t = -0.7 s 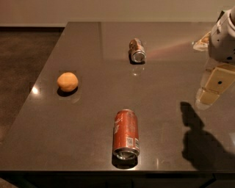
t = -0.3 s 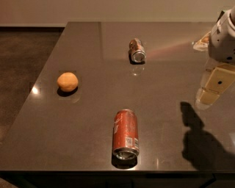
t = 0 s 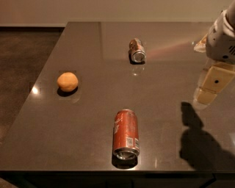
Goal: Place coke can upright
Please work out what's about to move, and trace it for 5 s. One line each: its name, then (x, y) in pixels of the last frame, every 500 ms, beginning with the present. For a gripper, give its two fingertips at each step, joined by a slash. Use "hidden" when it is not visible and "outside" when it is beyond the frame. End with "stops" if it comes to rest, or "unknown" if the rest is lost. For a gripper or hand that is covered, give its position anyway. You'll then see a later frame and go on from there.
robot gripper: (198, 106)/(195, 49) (181, 105)/(195, 54) (160, 105)/(187, 59) (138, 107)/(176, 65) (117, 112)/(164, 71) (115, 111)/(165, 75) (106, 108)/(170, 87) (102, 111)/(168, 102) (97, 115)/(164, 111) (94, 121)/(160, 119) (95, 127)/(157, 126)

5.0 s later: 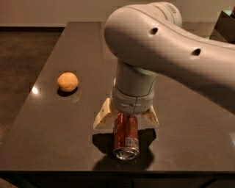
red coke can: (126, 134) (129, 134) (133, 124) (138, 110) (140, 97) (143, 89) (146, 85) (144, 86) (142, 86) (140, 88) (138, 89)
robot gripper: (95, 127)/(157, 126) (110, 130)/(147, 126) (119, 121)/(146, 117) (123, 106)/(149, 101) (126, 94)/(148, 88) (130, 85)/(148, 79) (135, 82)/(149, 76) (135, 81)/(148, 75) (134, 81)/(147, 75) (131, 88)/(145, 77) (130, 94)/(145, 77)

